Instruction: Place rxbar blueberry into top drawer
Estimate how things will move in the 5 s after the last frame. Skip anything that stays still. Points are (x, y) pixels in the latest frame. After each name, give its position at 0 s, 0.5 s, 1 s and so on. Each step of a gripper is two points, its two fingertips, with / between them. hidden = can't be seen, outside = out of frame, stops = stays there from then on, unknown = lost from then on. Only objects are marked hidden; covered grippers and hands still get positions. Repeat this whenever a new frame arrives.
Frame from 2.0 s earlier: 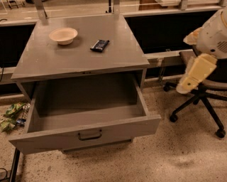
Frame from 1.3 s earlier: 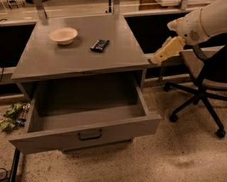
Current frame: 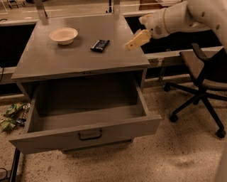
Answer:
dark blue rxbar: (100, 46) (100, 46) (100, 46) (100, 46) (100, 46) (100, 46) (100, 46) (100, 46) (99, 47) (97, 50) (95, 53)
robot gripper: (125, 48)/(140, 19) (112, 51)/(127, 25) (103, 53)/(119, 29) (99, 53)/(115, 31) (97, 51)/(115, 32) (96, 51)/(113, 34) (93, 50)/(107, 36) (92, 49)/(101, 38) (93, 50)/(100, 40) (92, 54)/(97, 42) (91, 58)/(94, 44)

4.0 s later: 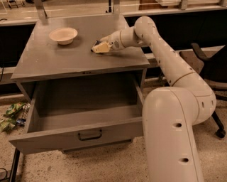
dark blue rxbar: (99, 47) (97, 50) (95, 53) (93, 56) (86, 59) (82, 79) (81, 90) (83, 98) (88, 108) (90, 108) (93, 108)
robot gripper: (93, 50)/(100, 40) (92, 54)/(97, 42) (91, 58)/(94, 44) (88, 61)/(92, 46) (80, 65)/(85, 49) (76, 87)/(81, 68) (75, 98)/(80, 80) (77, 105)/(82, 88) (82, 114)/(87, 98) (85, 113)/(91, 99) (87, 113)/(95, 99)

